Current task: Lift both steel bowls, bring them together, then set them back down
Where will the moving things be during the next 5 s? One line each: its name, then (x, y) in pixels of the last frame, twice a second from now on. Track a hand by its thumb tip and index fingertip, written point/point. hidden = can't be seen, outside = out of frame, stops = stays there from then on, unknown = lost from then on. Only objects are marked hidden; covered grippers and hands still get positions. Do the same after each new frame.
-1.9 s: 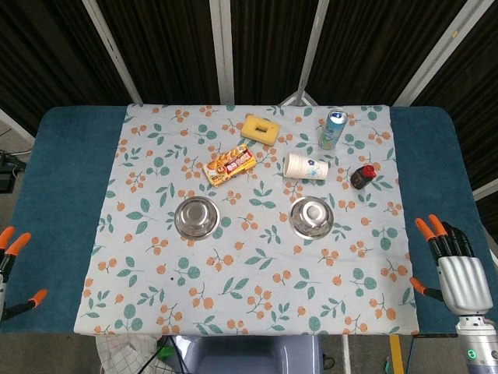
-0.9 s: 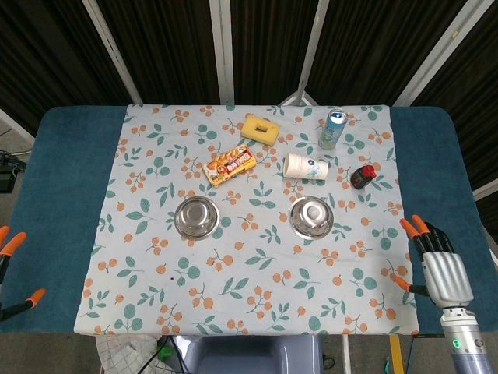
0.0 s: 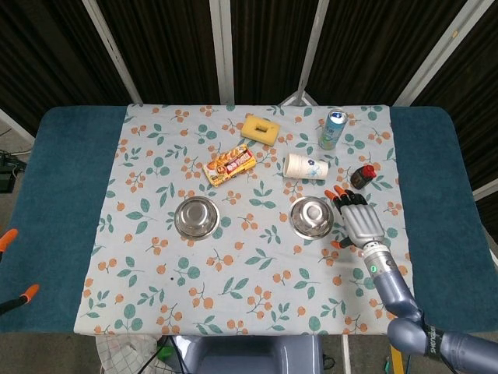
steel bowl: (311, 217) (310, 219) (310, 220) (310, 221) (307, 218) (328, 203) (347, 194) (365, 189) (368, 190) (376, 188) (380, 188)
left robot hand: (37, 286)/(16, 231) (33, 283)/(10, 228) (34, 282)/(11, 228) (35, 282)/(12, 228) (45, 271)/(26, 215) (92, 244)/(90, 190) (147, 231)/(155, 184) (180, 236)/(193, 193) (191, 240)/(202, 199) (199, 242)/(212, 203) (204, 241)/(215, 205)
right robot hand: (332, 242)/(326, 192) (317, 242)/(311, 197) (313, 240)/(307, 195) (311, 241)/(304, 199) (307, 238)/(303, 194) (327, 224)/(325, 177) (343, 219)/(345, 168) (359, 213)/(363, 164) (363, 214)/(367, 164) (370, 212)/(377, 162) (374, 212)/(381, 162)

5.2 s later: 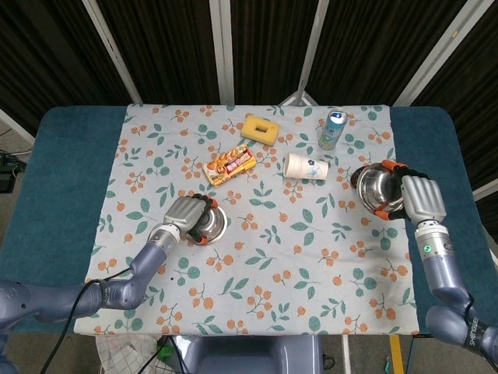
steel bowl: (205, 223) (207, 210) (191, 174) (184, 165) (201, 169) (214, 171) (222, 173) (220, 172) (218, 175) (224, 177) (210, 179)
steel bowl: (381, 189) (371, 186) (332, 178) (298, 168) (273, 163) (256, 170) (245, 178) (248, 181) (253, 179) (251, 185) (269, 182)
left robot hand: (205, 241)/(216, 206) (212, 229)/(217, 191) (195, 190)/(191, 148) (188, 183)/(188, 139) (204, 188)/(206, 144) (218, 192)/(221, 146) (227, 194)/(230, 147) (226, 194)/(227, 147) (223, 196)/(224, 149) (229, 199)/(231, 151) (214, 201)/(216, 152)
right robot hand: (376, 212)/(383, 162) (365, 211)/(370, 161) (325, 204)/(331, 152) (291, 194)/(295, 141) (267, 189)/(271, 137) (250, 195)/(255, 143) (236, 204)/(243, 152) (237, 205)/(246, 154) (243, 201)/(251, 152) (240, 208)/(247, 159) (261, 207)/(265, 156)

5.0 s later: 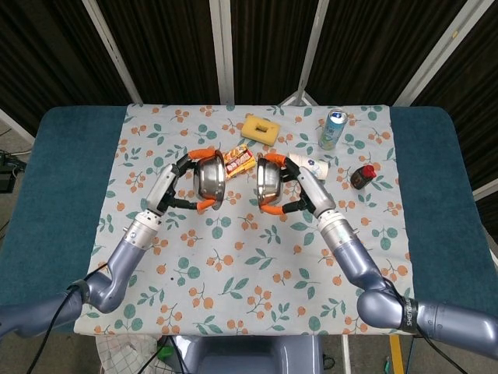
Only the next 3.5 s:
steel bowl: (210, 179) (177, 195) (160, 219) (175, 217) (185, 217) (199, 220) stops
steel bowl: (269, 182) (298, 200) (304, 216) (299, 217) (296, 217) (294, 218) stops
left robot hand: (214, 201)/(216, 152) (183, 214)/(184, 173) (167, 232)/(166, 196) (184, 230)/(183, 196) (192, 231)/(193, 196) (202, 231)/(204, 194) (190, 228)/(193, 189) (148, 216)/(152, 171)
right robot hand: (261, 207)/(265, 156) (299, 224)/(288, 176) (311, 237)/(293, 195) (306, 237)/(286, 197) (303, 235)/(284, 196) (301, 236)/(283, 192) (310, 228)/(296, 179) (340, 203)/(342, 153)

